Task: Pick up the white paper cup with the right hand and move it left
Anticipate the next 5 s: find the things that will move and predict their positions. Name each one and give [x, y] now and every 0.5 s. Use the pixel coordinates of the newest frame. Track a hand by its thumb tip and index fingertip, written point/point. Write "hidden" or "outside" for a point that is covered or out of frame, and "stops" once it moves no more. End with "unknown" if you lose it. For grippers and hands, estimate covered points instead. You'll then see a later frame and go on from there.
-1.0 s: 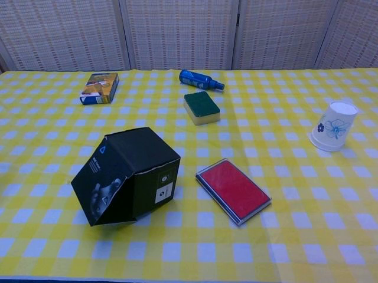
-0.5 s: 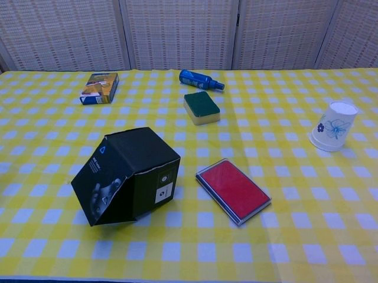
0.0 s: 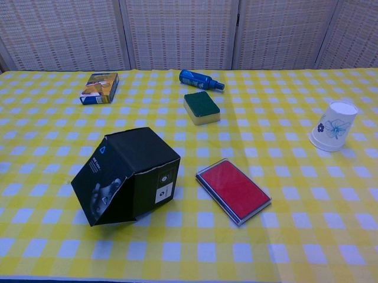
white paper cup with blue flowers: [334, 126] [334, 126] [334, 126] [334, 126] [334, 126] [334, 125] [335, 110] [331, 81] [300, 103] [281, 129] [280, 129]
five-fingered robot hand: outside [377, 102]/[353, 65] [373, 115]/[344, 79] [362, 124]/[334, 93] [351, 124]/[329, 102] [347, 119]/[331, 104] [347, 104]/[334, 89] [347, 74]/[332, 56] [311, 98]/[297, 82] [291, 123]/[277, 103] [298, 114]/[273, 74]

